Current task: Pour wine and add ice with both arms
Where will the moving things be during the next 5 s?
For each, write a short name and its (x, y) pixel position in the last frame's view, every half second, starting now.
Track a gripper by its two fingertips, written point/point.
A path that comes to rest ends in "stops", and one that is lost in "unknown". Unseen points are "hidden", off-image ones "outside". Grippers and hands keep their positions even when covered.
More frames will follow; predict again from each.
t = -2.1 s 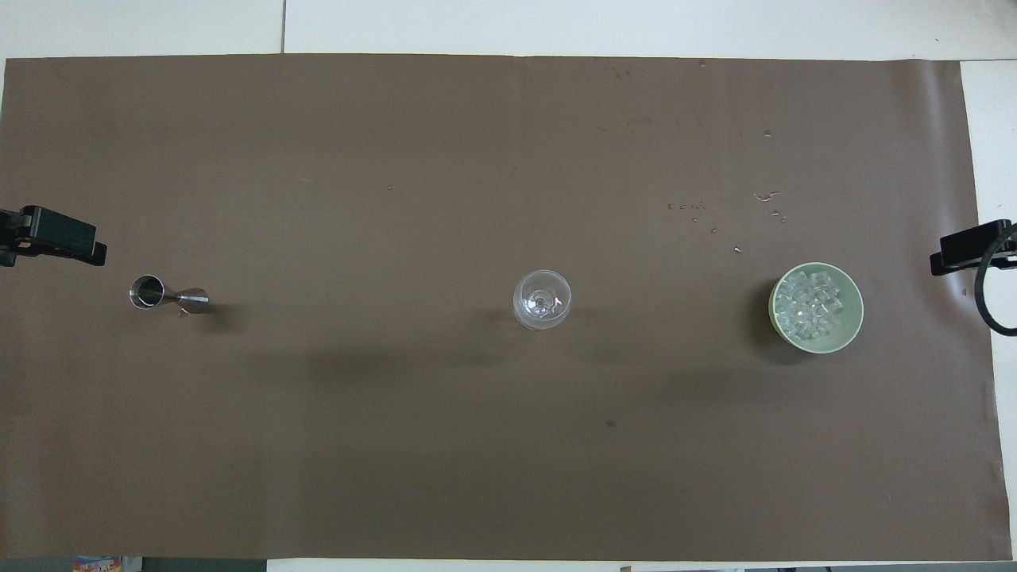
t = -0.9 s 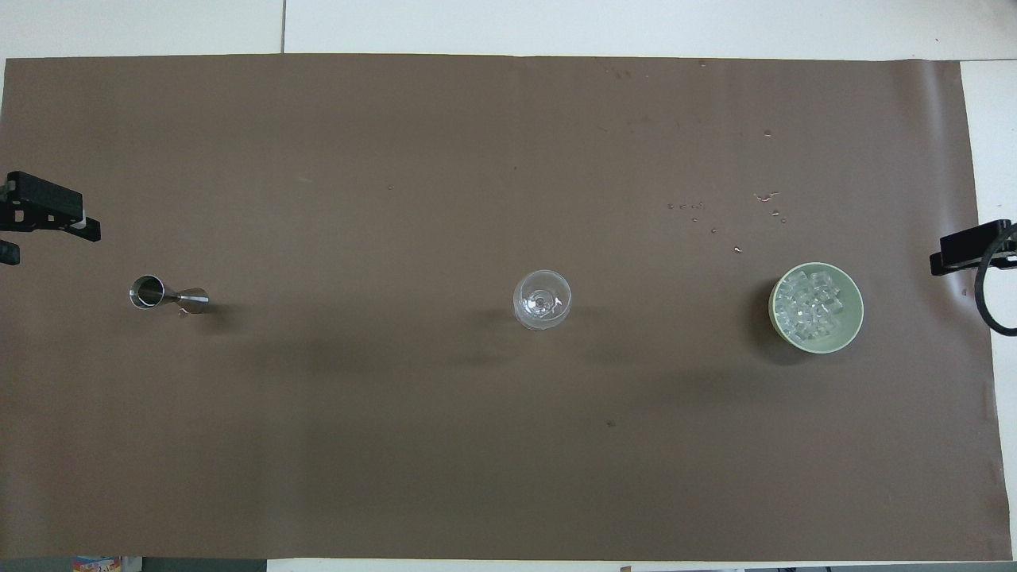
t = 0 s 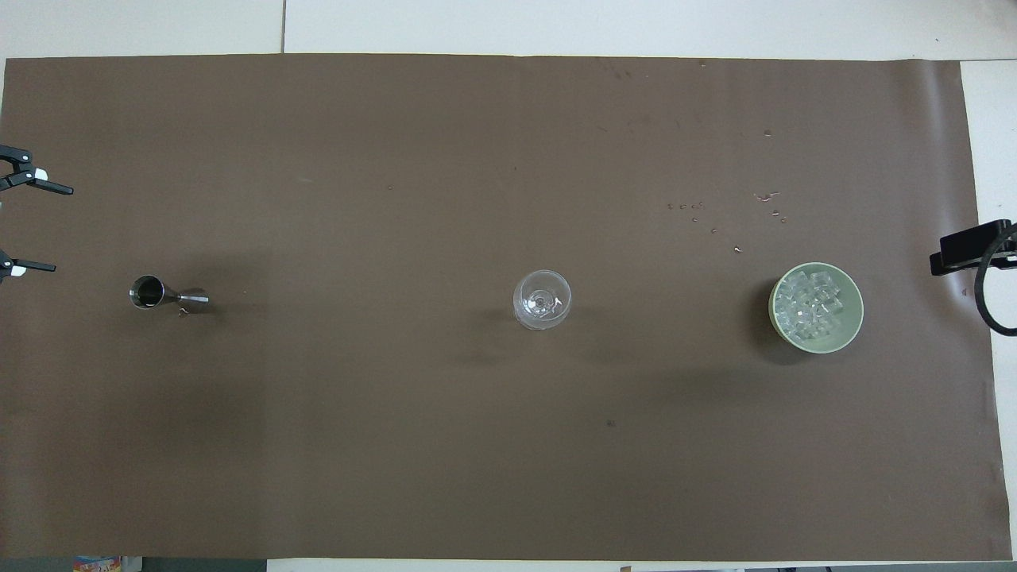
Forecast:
steel jigger: (167, 296) (167, 296) (167, 296) (167, 296) (167, 296) (167, 296) (167, 296) (163, 294) (155, 289) (142, 273) (185, 256)
robot's left gripper: (64, 194)/(50, 264) (62, 238)/(66, 297) (88, 294)/(104, 347) (127, 299)/(158, 345) (153, 279)/(189, 321) (157, 278)/(190, 314) (168, 275)/(196, 306) (176, 282)/(185, 292) (166, 281)/(176, 290) (148, 261)/(159, 272) (201, 241)/(211, 255)

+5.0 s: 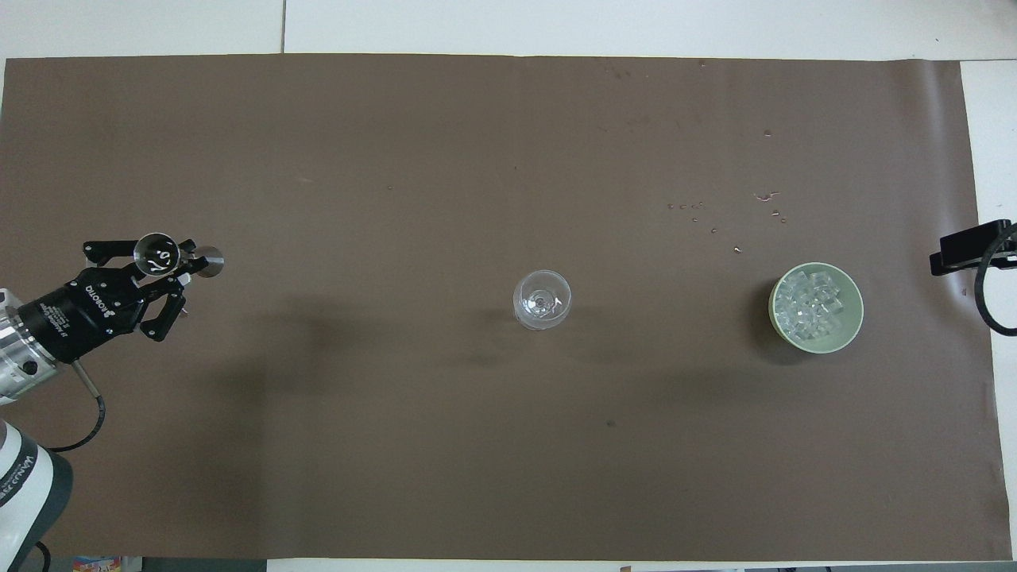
steel jigger: (175, 256) (315, 254) (419, 257) (458, 256) (485, 262) (498, 271) (505, 281) (507, 284) (506, 280) (501, 270) (495, 255)
robot's left gripper: (194, 242)/(204, 255) (330, 245)/(339, 259) (428, 247)/(438, 261) (458, 238)/(467, 254) (490, 245)/(496, 260) (500, 251)/(502, 266) (508, 266)/(508, 281) (510, 266)/(508, 281) (511, 265)/(508, 279) (502, 249)/(498, 262) (500, 233)/(494, 246)

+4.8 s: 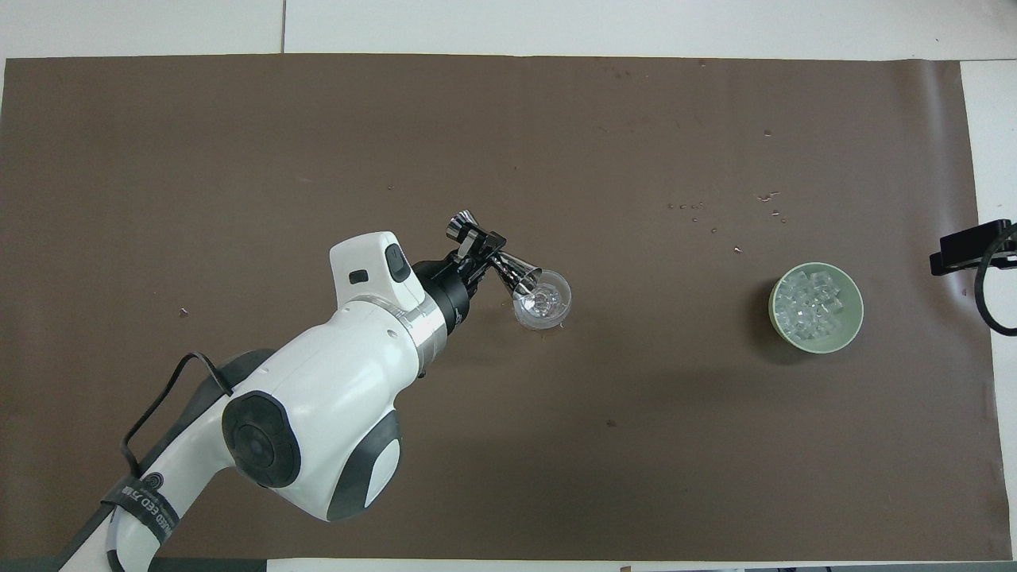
steel jigger: (494, 256) (498, 254) (500, 251) (501, 247) (483, 233) (432, 217) (351, 183) (256, 179) (180, 191) (154, 217) (149, 234)
robot's left gripper: (498, 235)/(492, 248) (503, 237)/(495, 249) (507, 238)/(497, 248) (511, 230)/(501, 241) (491, 215)/(484, 228) (428, 198)/(427, 214) (341, 174)/(347, 190) (248, 165)/(257, 179) (180, 190)/(189, 204) (152, 210)/(161, 221) (152, 229)/(163, 238)
robot's right gripper: outside/(940, 265) outside/(940, 265) outside/(940, 265) outside/(940, 265) outside/(940, 265) outside/(940, 265) outside/(940, 265) (980, 265)/(896, 268) (877, 281)/(827, 287) (849, 291)/(807, 298) (838, 300)/(801, 307)

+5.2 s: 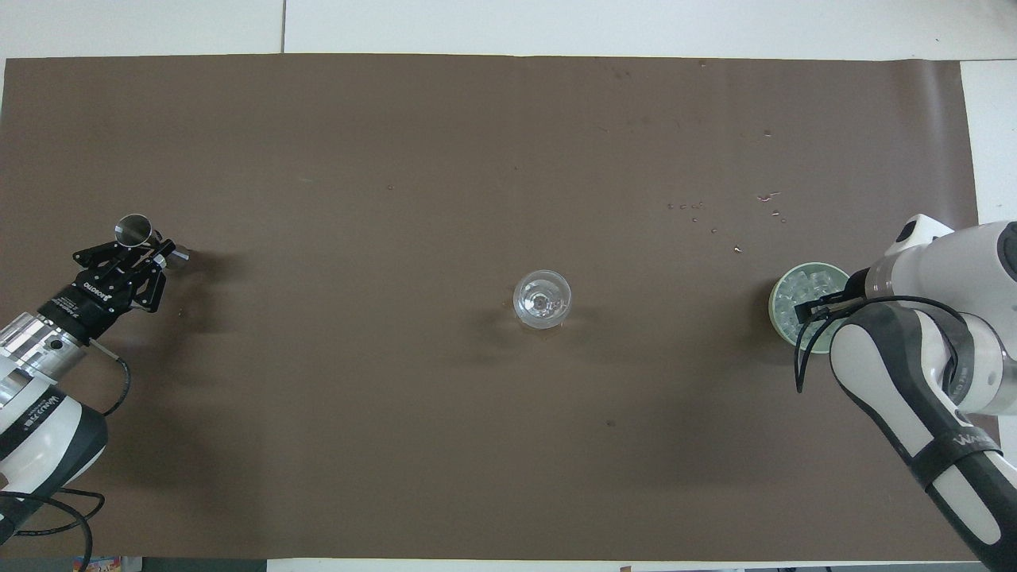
steel jigger: (149, 241) (158, 252) (161, 257) stops
robot's left gripper: (157, 234)/(168, 241) (166, 245)/(177, 251) (163, 246)/(180, 255) (132, 249)/(182, 275) (140, 261)/(187, 296) (132, 282)/(163, 332) (80, 254)/(86, 315) (95, 208)/(64, 266) (192, 197)/(129, 227) (159, 206)/(81, 224) (120, 226)/(37, 239)
robot's right gripper: (837, 305)/(802, 313) (837, 308)/(804, 316) (834, 310)/(801, 318) (829, 307)/(798, 315) (822, 309)/(800, 314) (817, 309)/(803, 312) (821, 309)/(807, 312) (820, 284)/(806, 288) (761, 253)/(743, 257) (602, 261)/(583, 263) (541, 285)/(523, 287)

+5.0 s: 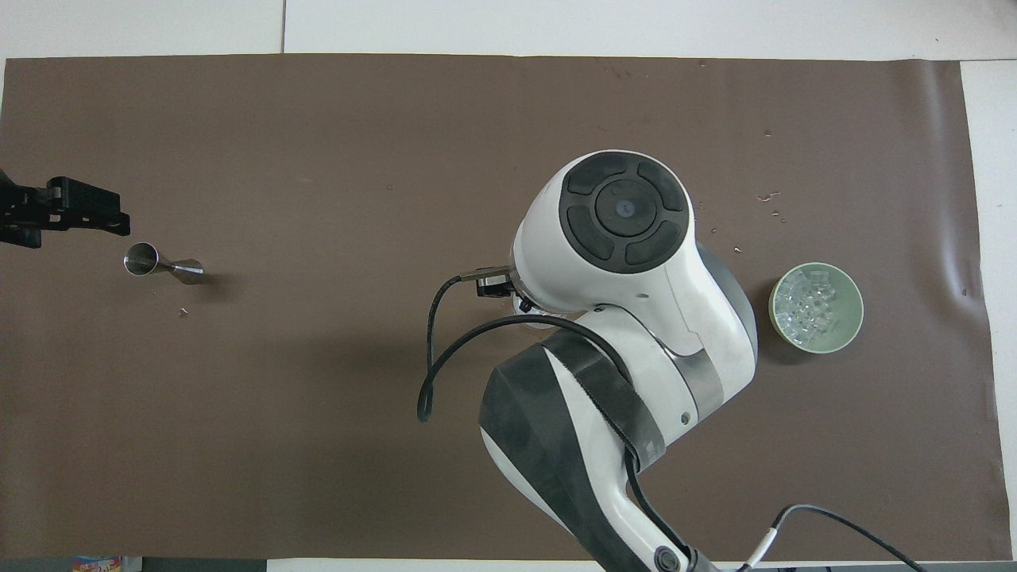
robot's left gripper: (120, 225)/(37, 237) (119, 241)/(36, 253) (118, 248)/(35, 256) (122, 254)/(39, 261) (117, 257)/(32, 261) stops
robot's right gripper: (540, 285)/(522, 287) (555, 300)/(538, 302) (556, 306)/(537, 308) (559, 306)/(534, 309) (580, 292)/(547, 297) (673, 255)/(603, 259) (856, 247)/(767, 252) (962, 252)/(872, 251) (991, 254)/(898, 253) stops

